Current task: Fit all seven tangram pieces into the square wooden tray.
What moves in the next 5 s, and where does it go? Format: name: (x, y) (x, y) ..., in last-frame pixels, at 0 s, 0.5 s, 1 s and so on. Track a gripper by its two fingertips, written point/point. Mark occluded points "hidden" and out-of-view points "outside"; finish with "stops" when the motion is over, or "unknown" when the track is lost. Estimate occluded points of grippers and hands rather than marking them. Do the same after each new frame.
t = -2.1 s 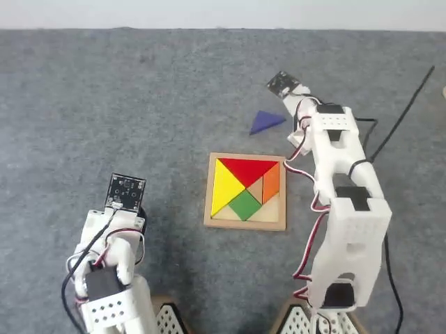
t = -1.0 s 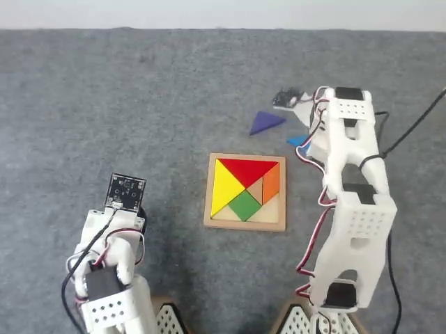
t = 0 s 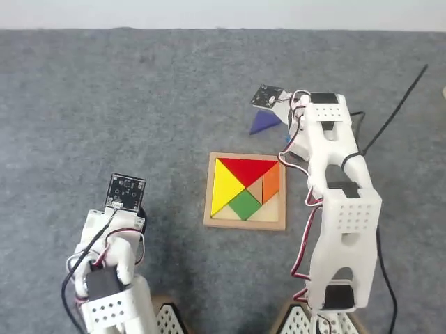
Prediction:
small blue triangle: (300, 143) (300, 143) (298, 143) (295, 144) (293, 144) (301, 148) (301, 155) (273, 178) (245, 202) (233, 214) (232, 216)
right gripper: (300, 151)/(307, 135) (300, 151)/(307, 135) (298, 151)/(303, 135) (296, 151)/(299, 136) (294, 152)/(295, 136) (301, 155)/(303, 140) (302, 163)/(303, 148) (273, 186)/(273, 171) (244, 209)/(243, 195) (232, 221)/(230, 207) (230, 222)/(228, 209)

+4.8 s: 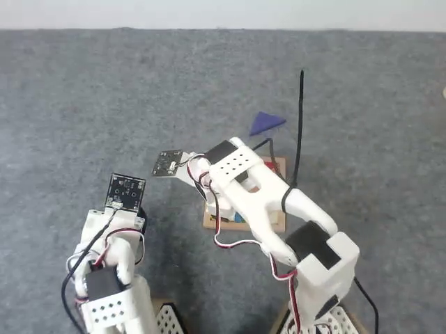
right gripper: (231, 222)/(229, 209) (228, 222)/(226, 209) (227, 222)/(225, 209) (228, 223)/(225, 209) (225, 223)/(224, 210) (220, 224)/(220, 210) (216, 225)/(217, 211) (216, 226)/(217, 211) (223, 221)/(224, 206) (241, 196)/(245, 181) (259, 162)/(270, 149)

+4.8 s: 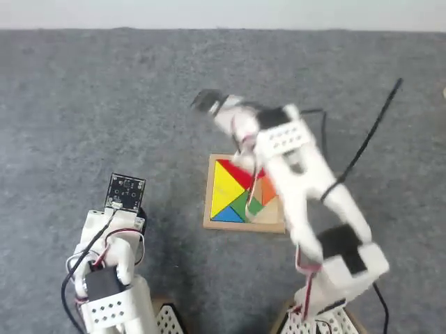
purple triangle: hidden hidden hidden (309, 150) (334, 162) (337, 199) hidden (350, 207) (348, 207) (343, 207) hidden
right gripper: (257, 168)/(266, 155) (263, 152)/(275, 141) (268, 136)/(283, 127) (304, 147)/(319, 138) (329, 166)/(342, 154) (333, 202)/(347, 193) (338, 201)/(355, 205) (339, 199)/(357, 204) (340, 204)/(356, 197) (336, 207)/(350, 197) (327, 206)/(341, 195)

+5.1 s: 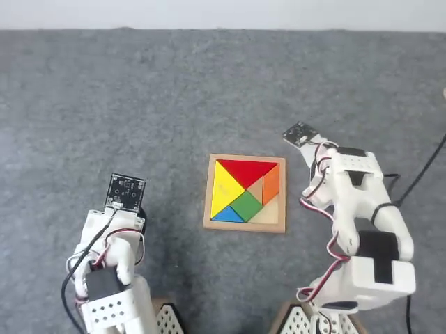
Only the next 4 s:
purple triangle: hidden hidden hidden (298, 204) (281, 211) (265, 217) (264, 217) (266, 215) (268, 213)
right gripper: (325, 206)/(339, 195) (313, 206)/(328, 195) (302, 206)/(316, 196) (291, 207)/(305, 196) (274, 209)/(291, 206) (258, 212)/(276, 215) (271, 209)/(289, 214) (290, 205)/(309, 210) (305, 201)/(325, 207)

